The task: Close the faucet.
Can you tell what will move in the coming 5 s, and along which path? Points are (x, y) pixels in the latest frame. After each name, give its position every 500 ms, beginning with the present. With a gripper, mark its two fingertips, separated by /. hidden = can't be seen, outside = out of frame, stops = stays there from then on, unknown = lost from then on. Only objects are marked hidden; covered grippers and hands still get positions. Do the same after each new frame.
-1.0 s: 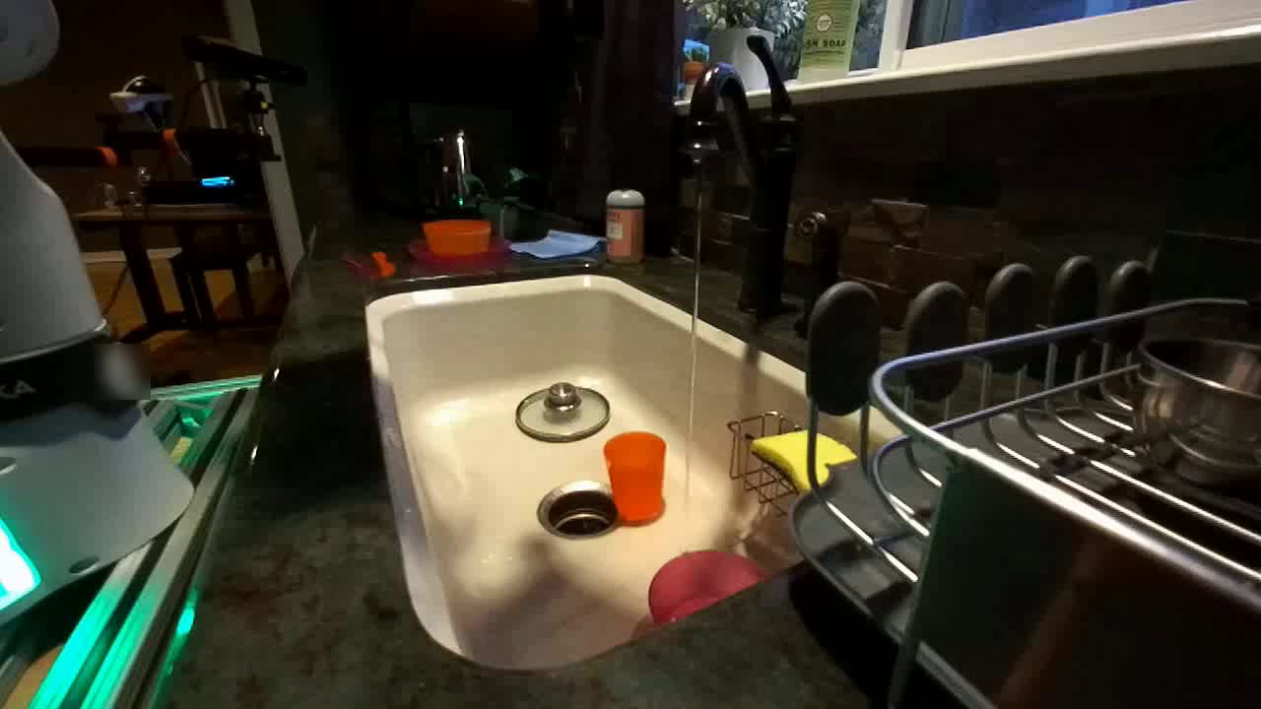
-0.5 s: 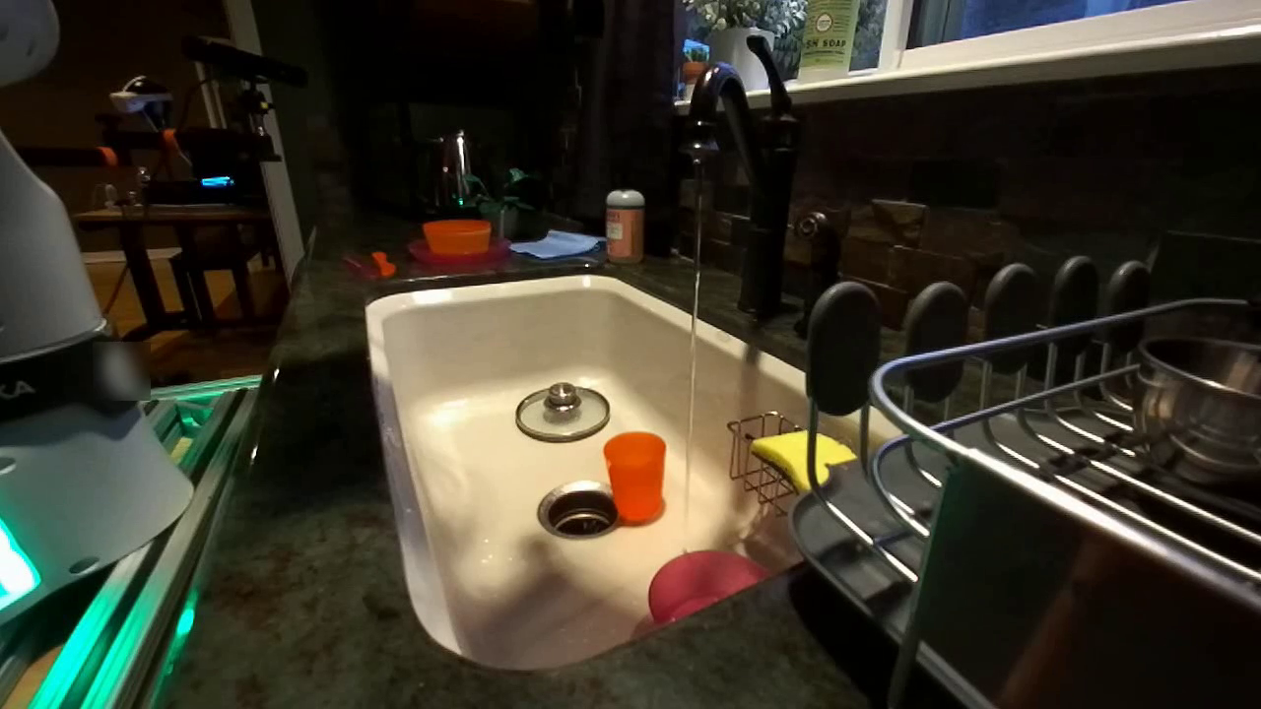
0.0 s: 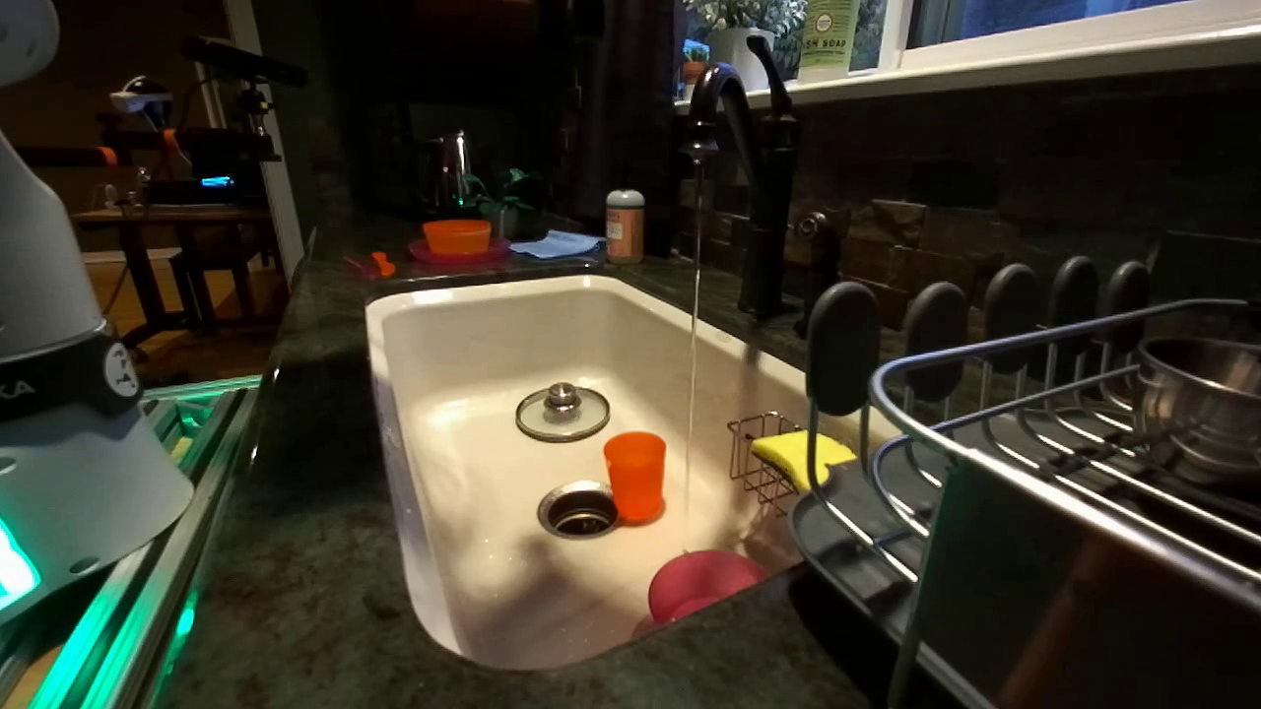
robot gripper: outside outside outside outside outside outside outside outside (755, 14)/(788, 10) (751, 39)/(775, 37) (756, 43)/(774, 41)

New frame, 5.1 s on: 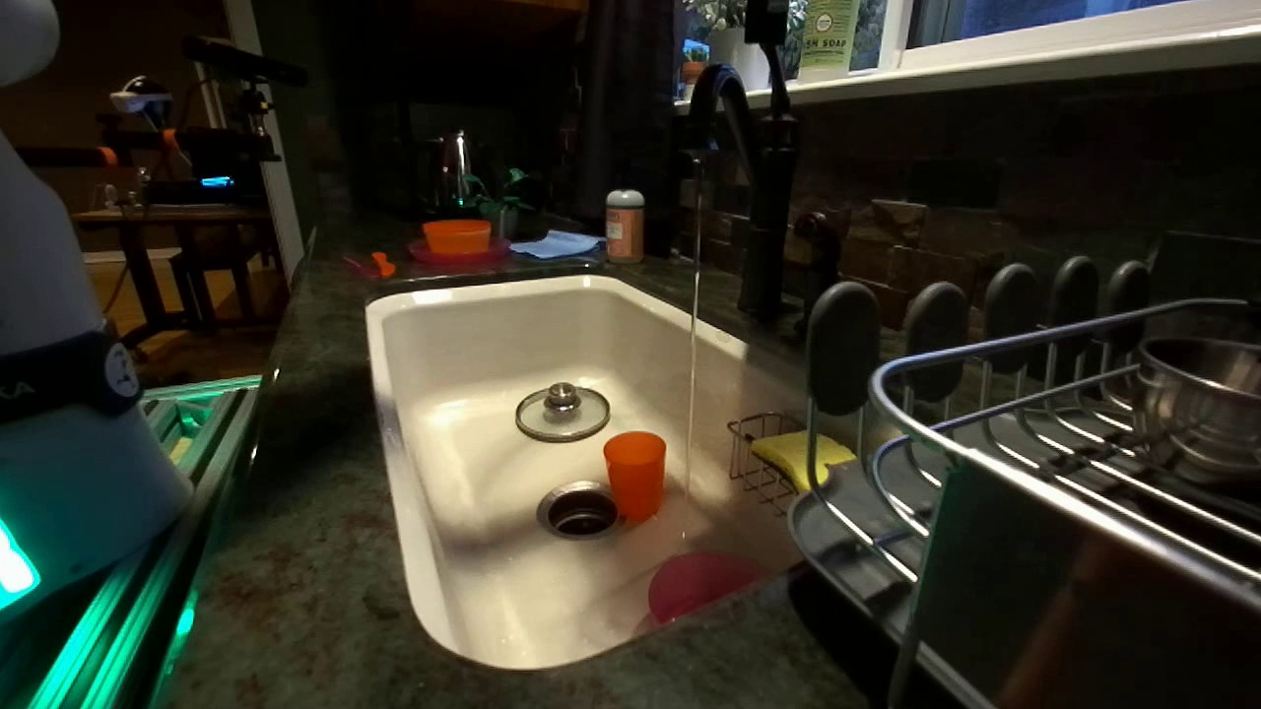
robot gripper: (757, 43)/(774, 41) (765, 41)/(784, 39) (773, 40)/(795, 36) (776, 46)/(800, 41) (776, 48)/(805, 43) (776, 49)/(806, 43) outside outside outside outside outside

